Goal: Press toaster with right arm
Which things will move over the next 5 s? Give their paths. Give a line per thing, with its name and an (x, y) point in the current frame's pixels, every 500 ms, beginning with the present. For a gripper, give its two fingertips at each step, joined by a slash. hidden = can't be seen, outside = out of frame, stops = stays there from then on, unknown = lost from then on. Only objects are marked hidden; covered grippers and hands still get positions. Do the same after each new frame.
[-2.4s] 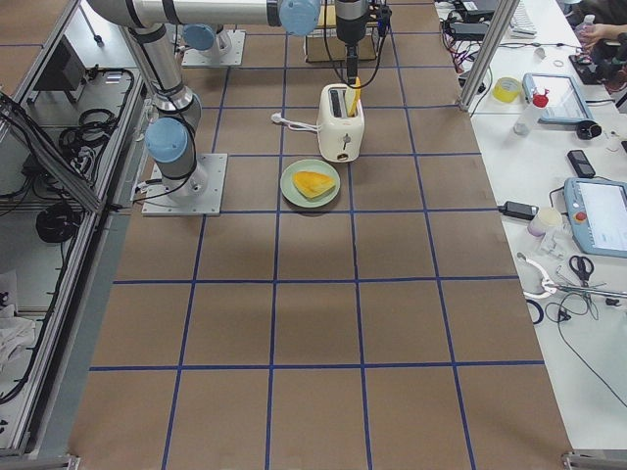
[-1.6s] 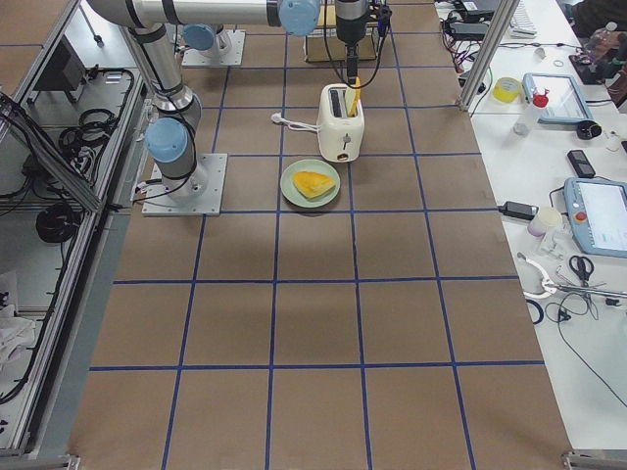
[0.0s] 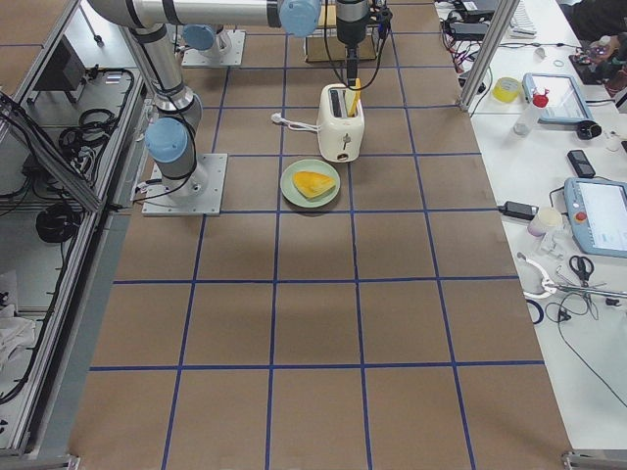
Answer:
robot's right gripper: (353, 67)/(352, 87) (353, 77)/(354, 99) (350, 98)/(350, 112) (345, 116)/(345, 116) (347, 129)/(347, 129) (353, 129)/(353, 129) (347, 134)/(347, 134) (347, 136)/(347, 136) (349, 133)/(349, 133) (347, 136)/(347, 136) (347, 140)/(347, 140)

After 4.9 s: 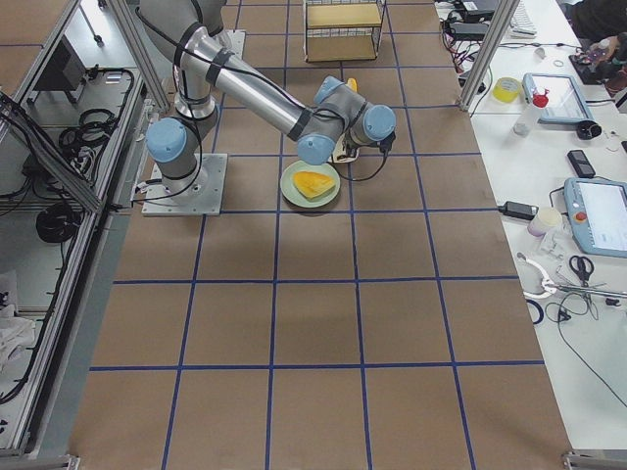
robot's right gripper: (347, 140)/(347, 140) (346, 146)/(346, 146) (345, 150)/(345, 150) (343, 155)/(343, 155) (342, 156)/(342, 156) (346, 151)/(346, 151) (347, 139)/(347, 143) (347, 121)/(346, 134) (351, 91)/(346, 112) (350, 69)/(342, 88) (347, 58)/(339, 77)

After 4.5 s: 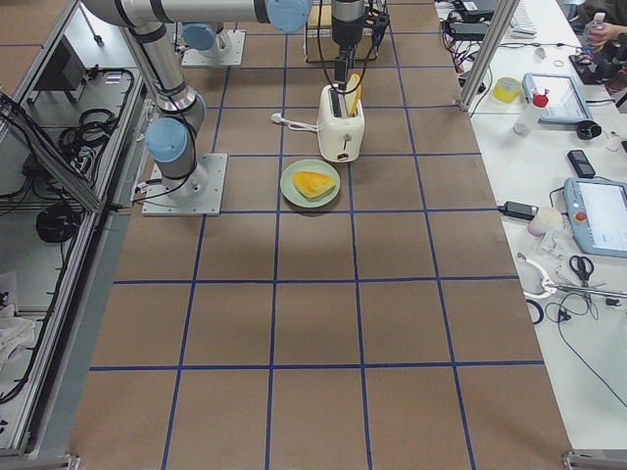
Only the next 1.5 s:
robot's right gripper: (350, 69)/(342, 88) (347, 58)/(339, 77) stops

